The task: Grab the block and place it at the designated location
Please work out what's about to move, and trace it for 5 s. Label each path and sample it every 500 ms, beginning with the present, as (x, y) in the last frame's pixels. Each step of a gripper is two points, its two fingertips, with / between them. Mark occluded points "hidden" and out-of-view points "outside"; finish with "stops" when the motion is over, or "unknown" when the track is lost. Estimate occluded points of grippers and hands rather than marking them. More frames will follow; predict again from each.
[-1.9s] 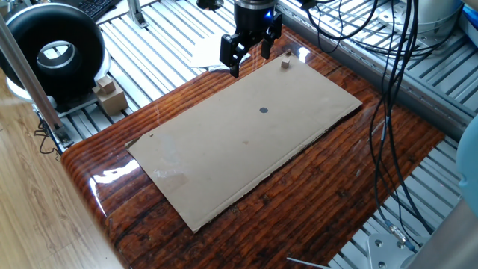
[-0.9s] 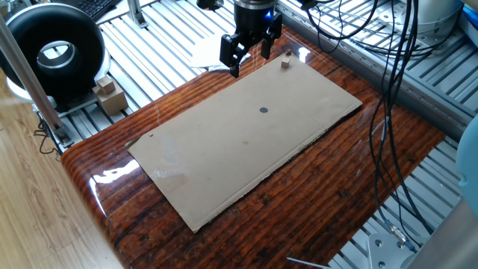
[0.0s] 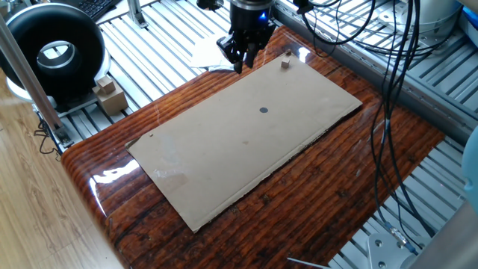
gripper: (243, 70)/(248, 67) (242, 68)/(245, 67) (242, 67)/(245, 65) (240, 64)/(243, 63) (241, 66)/(244, 65) (244, 68)/(248, 67) (244, 70)/(248, 68) (242, 71)/(245, 69) (245, 75)/(248, 74) (249, 77)/(251, 75) (243, 77)/(245, 75)

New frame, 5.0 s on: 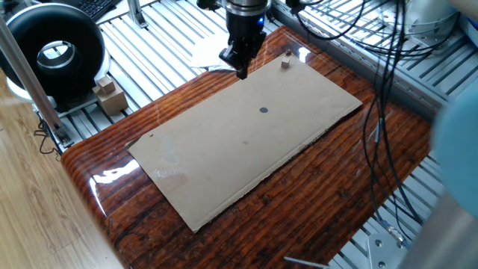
small wooden block: (285, 63) (285, 63) (285, 63) (285, 63) (285, 63) (285, 63) (285, 63) (286, 63) (281, 63) (276, 63) (271, 67)
gripper: (243, 77)/(245, 75) (248, 54)/(250, 53) (262, 49)/(267, 42) (272, 55)/(278, 47) (278, 55)/(284, 44) (282, 58)/(287, 48) (285, 63)/(290, 54) (288, 66)/(293, 58) (289, 63)/(290, 60) (282, 61)/(284, 59) (274, 68)/(276, 66)

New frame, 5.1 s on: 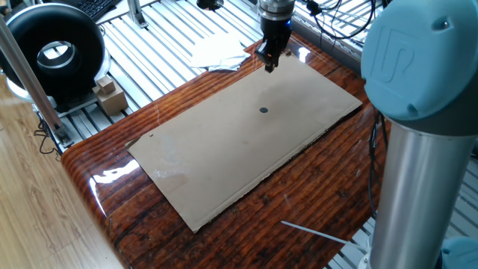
small wooden block: (270, 68) (269, 69) (268, 71) (276, 82) (275, 90) (268, 96) (265, 99) (264, 102) (265, 105) (265, 107) (266, 108)
gripper: (273, 69)/(275, 67) (272, 70)/(274, 68) (271, 72)/(273, 71) (279, 84)/(282, 83) (277, 91)/(280, 90) (270, 97)/(272, 96) (266, 101)/(269, 100) (266, 103)/(269, 102) (267, 106)/(270, 104) stops

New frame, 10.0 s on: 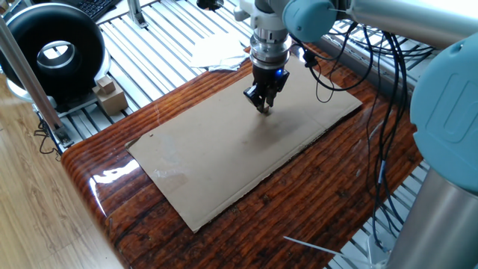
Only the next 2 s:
gripper: (263, 110)/(272, 105) (263, 111)/(273, 104) (264, 109)/(274, 102) (265, 96)/(270, 93) (263, 79)/(266, 77)

